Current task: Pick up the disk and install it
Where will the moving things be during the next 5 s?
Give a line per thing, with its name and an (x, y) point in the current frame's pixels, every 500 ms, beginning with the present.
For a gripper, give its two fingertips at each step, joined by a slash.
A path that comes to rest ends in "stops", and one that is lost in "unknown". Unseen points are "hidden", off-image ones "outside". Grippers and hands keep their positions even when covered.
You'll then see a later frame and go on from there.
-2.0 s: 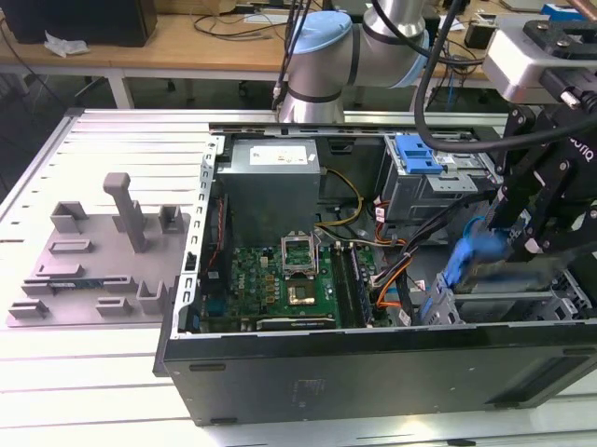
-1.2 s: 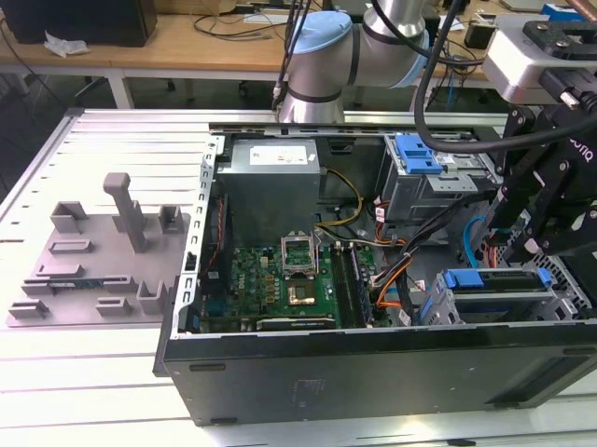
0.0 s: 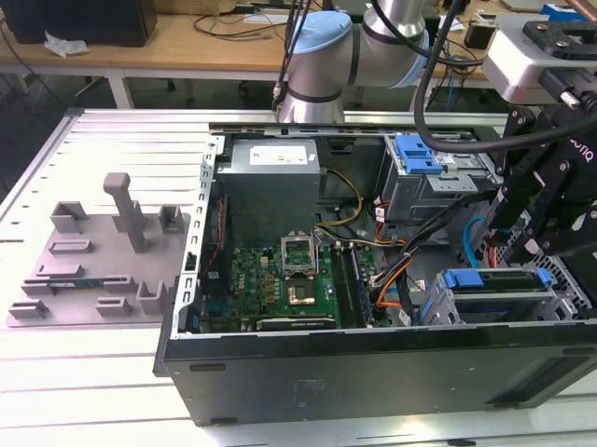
gripper: (501, 225)/(517, 254) (497, 219)/(513, 248) (493, 215)/(511, 240) (496, 211)/(515, 232) (519, 208)/(540, 228) (531, 207)/(553, 226) (532, 207)/(551, 227) (533, 205)/(552, 223) (520, 185)/(537, 199) (522, 181)/(539, 194) (526, 173)/(543, 186)

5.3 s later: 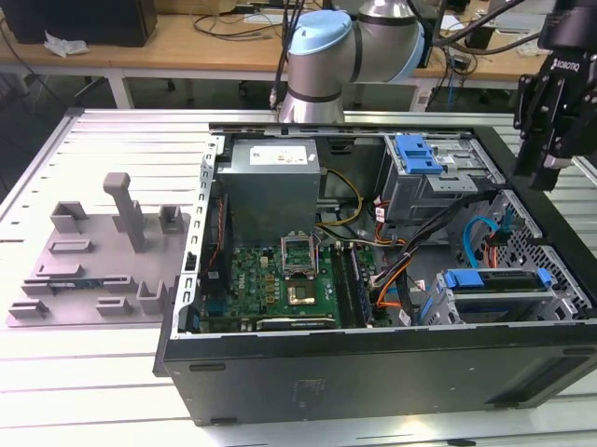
gripper: (524, 173)/(540, 185) (520, 181)/(535, 193) (517, 189)/(531, 202) (514, 198)/(525, 208) (513, 203)/(523, 212) (515, 207)/(526, 216) (513, 209)/(524, 219) (513, 212)/(523, 221) (512, 213)/(522, 223) stops

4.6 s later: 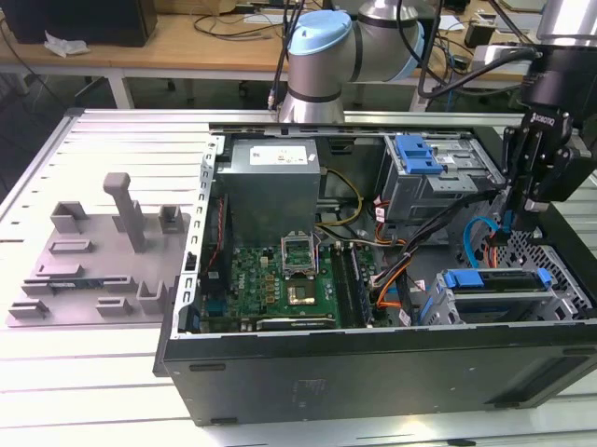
gripper: (514, 217)/(525, 226) (514, 218)/(525, 227) (516, 221)/(520, 224) (516, 221)/(519, 224) (517, 221)/(520, 223) (515, 225)/(518, 228) (514, 228)/(517, 231) (516, 233)/(519, 236) (518, 238)/(520, 242) stops

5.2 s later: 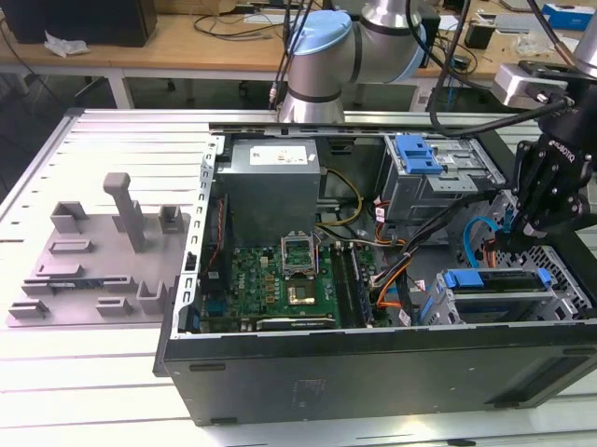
black power connector with orange wires: (504, 241) (504, 241) (505, 242) (506, 243) (509, 245) (510, 246) (511, 247) (512, 248) stops
gripper: (517, 238)/(520, 242) (519, 238)/(521, 243) (521, 238)/(523, 242) (523, 240)/(525, 245) (524, 242)/(526, 247) (524, 243)/(527, 247) (527, 246)/(530, 251) (526, 246)/(529, 251) (526, 246)/(529, 251) (527, 247)/(530, 252) (528, 251)/(531, 256)

